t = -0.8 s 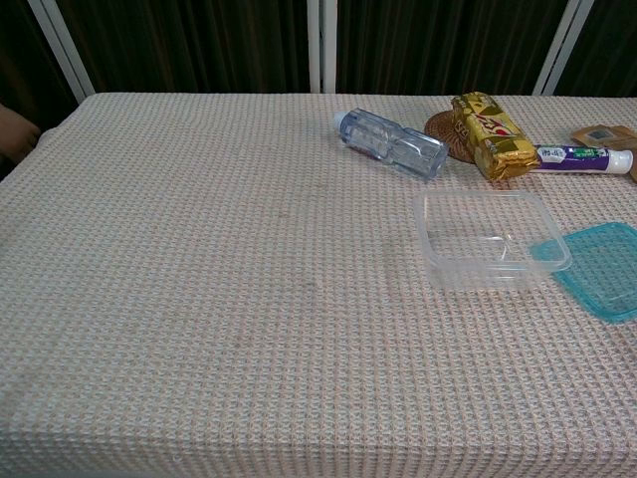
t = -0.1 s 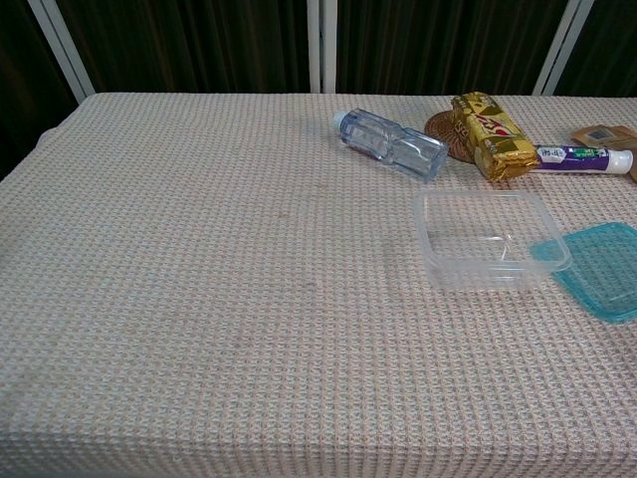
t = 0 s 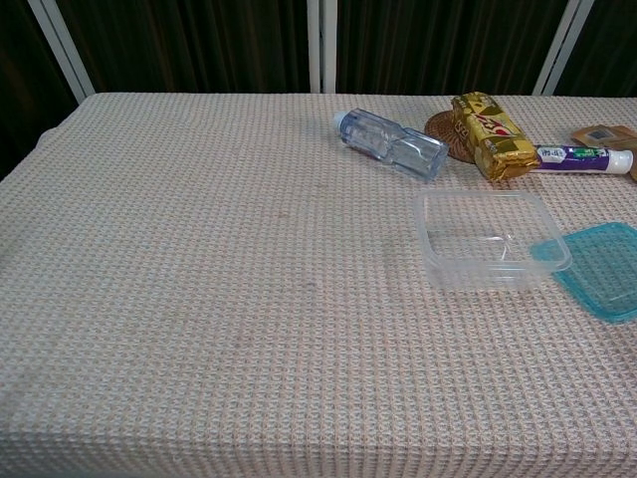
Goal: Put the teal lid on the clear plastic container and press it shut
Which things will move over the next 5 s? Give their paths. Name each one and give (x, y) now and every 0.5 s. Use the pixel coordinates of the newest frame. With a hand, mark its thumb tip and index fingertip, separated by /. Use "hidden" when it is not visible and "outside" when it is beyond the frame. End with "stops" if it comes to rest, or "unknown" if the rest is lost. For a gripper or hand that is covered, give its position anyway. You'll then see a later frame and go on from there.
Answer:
teal lid: (612, 271) (612, 271) (611, 270) (631, 232) (604, 204) (553, 195) (505, 209) (494, 223) (499, 225) (505, 226) (496, 228)
right robot hand: outside (635, 309)/(579, 212) (635, 317)/(573, 226) (635, 291)/(600, 188) (611, 267)/(586, 165) (562, 255)/(541, 159) (510, 262)/(490, 172) (498, 273)/(477, 185) (503, 274)/(481, 187) (507, 276)/(487, 189) (500, 281)/(481, 192)

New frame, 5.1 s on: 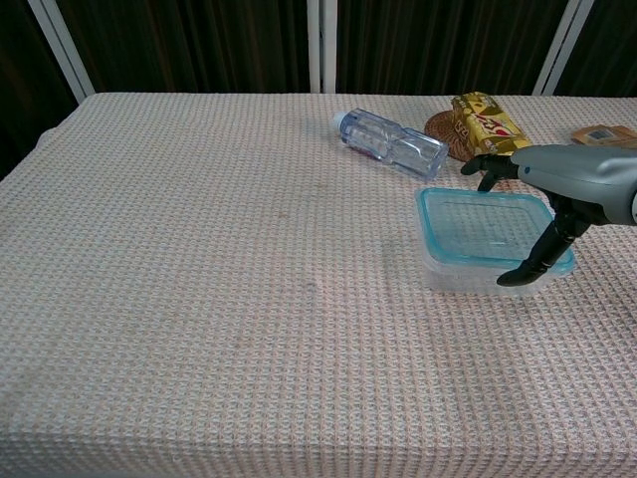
teal lid: (494, 229) (494, 230) (493, 230) (496, 232) (515, 239) (485, 234) stops
clear plastic container: (491, 242) (491, 243) (491, 244) (493, 244) (506, 242) (483, 247) stops
right robot hand: (498, 282)/(479, 192) (499, 285)/(475, 189) (511, 293)/(469, 182) (559, 314)/(524, 227) (582, 348)/(568, 287) (574, 331)/(538, 248) (514, 308)/(459, 214) (502, 338)/(442, 253) (497, 348)/(437, 266) (481, 289)/(430, 212) (458, 283)/(416, 211)

